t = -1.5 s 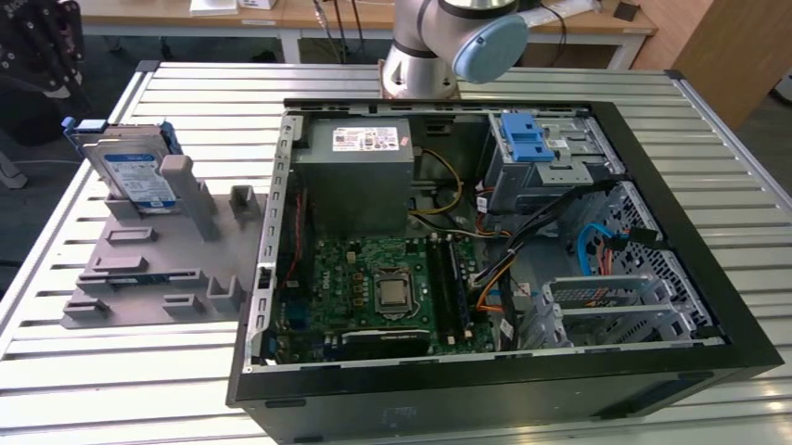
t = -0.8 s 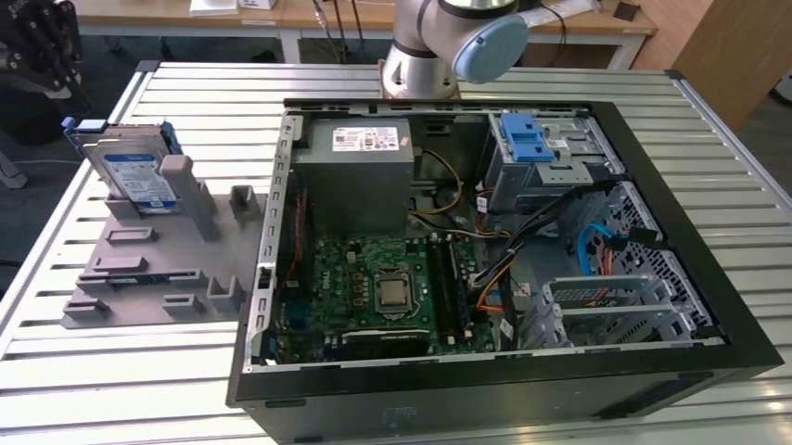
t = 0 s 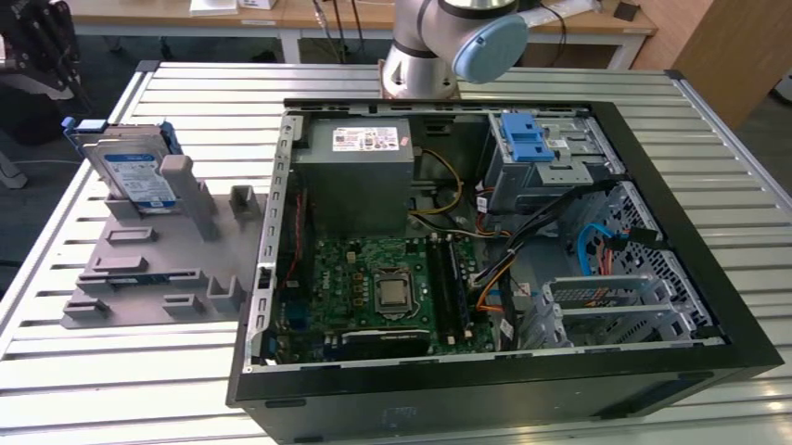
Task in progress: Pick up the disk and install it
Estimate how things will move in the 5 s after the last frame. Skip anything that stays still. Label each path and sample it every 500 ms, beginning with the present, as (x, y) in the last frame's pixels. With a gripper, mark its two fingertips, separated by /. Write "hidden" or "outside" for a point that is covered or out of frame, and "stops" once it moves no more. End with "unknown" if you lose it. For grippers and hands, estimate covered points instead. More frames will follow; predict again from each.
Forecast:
gripper: (84, 116)/(84, 116) (85, 116)/(85, 117) (85, 120)/(85, 120) (89, 121)/(86, 128) (95, 116)/(86, 133) (96, 110)/(82, 137) (100, 113)/(84, 143) (106, 115)/(90, 145) (109, 121)/(93, 150) (108, 126)/(92, 156) (109, 133)/(95, 158)

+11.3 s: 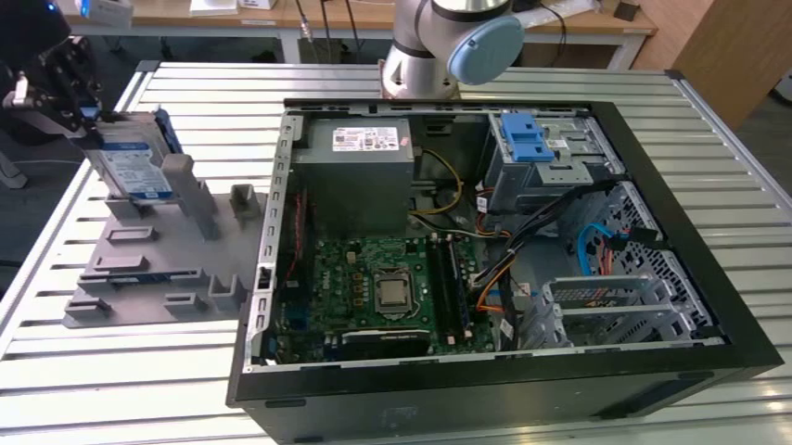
hard disk in blue caddy: (126, 157) (125, 156) (125, 154) (124, 153) (123, 151) (122, 150) (121, 148) (120, 146) (119, 145) (118, 142) (116, 139)
gripper: (104, 136)/(96, 150) (103, 134)/(95, 149) (102, 133)/(94, 147) (101, 132)/(93, 146) (100, 130)/(92, 145) (99, 128)/(91, 143) (98, 127)/(90, 141) (96, 124)/(88, 139) (95, 121)/(86, 136) (93, 118)/(84, 133) (91, 116)/(82, 130)

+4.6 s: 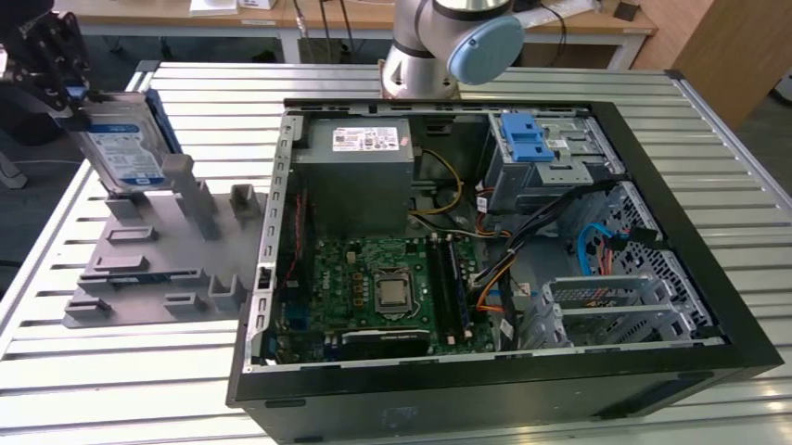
hard disk in blue caddy: (118, 141) (116, 138) (114, 136) (113, 133) (111, 130) (110, 127) (108, 124) (107, 121) (106, 117) (104, 112) (102, 108)
gripper: (92, 118)/(84, 132) (91, 115)/(82, 130) (88, 112)/(79, 126) (86, 108)/(77, 123) (84, 105)/(75, 120) (82, 102)/(73, 116) (79, 97)/(70, 112) (76, 93)/(66, 107) (73, 88)/(63, 103) (71, 84)/(61, 99) (67, 78)/(56, 93)

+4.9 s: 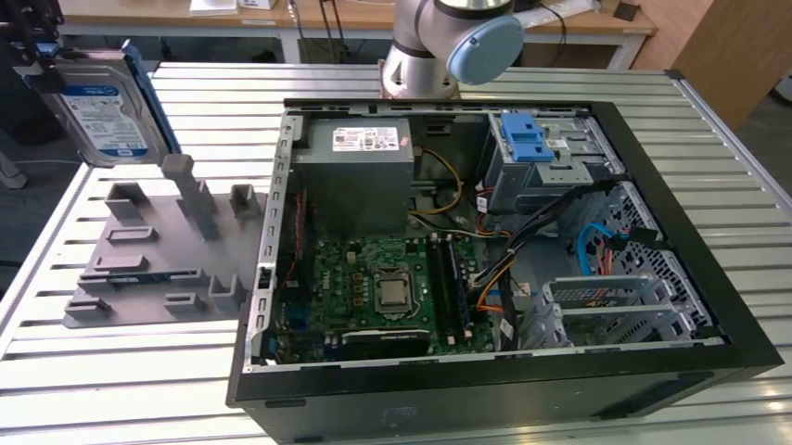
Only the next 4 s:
hard disk in blue caddy: (103, 109) (101, 105) (99, 101) (96, 96) (94, 91) (91, 87) (89, 82) (87, 77) (84, 73)
gripper: (67, 80)/(57, 94) (64, 74)/(53, 88) (61, 69)/(50, 84) (58, 65)/(47, 79) (55, 60)/(43, 74) (51, 54)/(39, 68) (48, 49)/(36, 63) (44, 44)/(32, 58) (40, 39)/(28, 53)

